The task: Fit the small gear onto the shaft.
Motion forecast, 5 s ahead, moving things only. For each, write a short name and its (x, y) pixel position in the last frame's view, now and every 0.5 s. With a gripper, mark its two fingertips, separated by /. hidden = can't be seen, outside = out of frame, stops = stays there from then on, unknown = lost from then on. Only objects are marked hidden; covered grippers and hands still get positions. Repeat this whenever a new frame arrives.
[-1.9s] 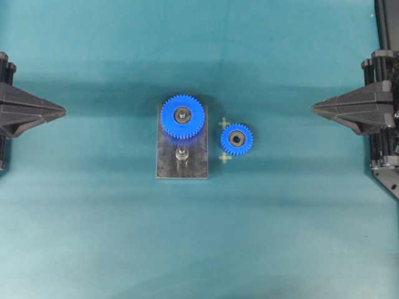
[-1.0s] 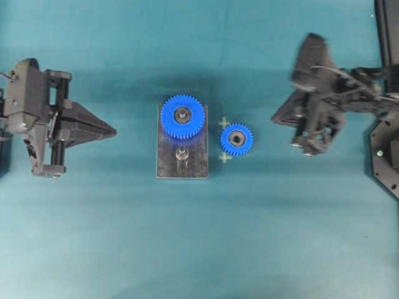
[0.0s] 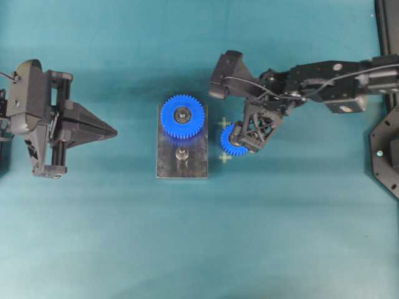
small blue gear: (237, 140) (237, 140) (220, 140) (184, 144) (182, 148) stops
robot's right gripper: (237, 140)/(249, 112) (237, 144)/(246, 120) (225, 137)/(230, 124) (183, 141)/(188, 127) (183, 146)/(187, 133) (181, 145)/(186, 131) (180, 150)/(189, 124) (175, 136)/(175, 135) (198, 145)/(198, 145) (186, 144)/(186, 144) (179, 138)/(179, 138)

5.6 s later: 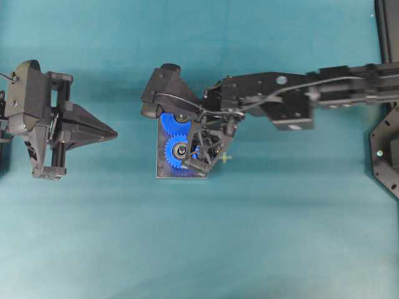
robot's right gripper: (201, 143)/(201, 143) (179, 135)/(179, 135) (189, 133)/(189, 133) (200, 155)/(200, 155) (177, 139)/(177, 139) (215, 153)/(215, 153) (212, 146)/(212, 146) (225, 142)/(225, 142) (228, 143)/(228, 143) stops

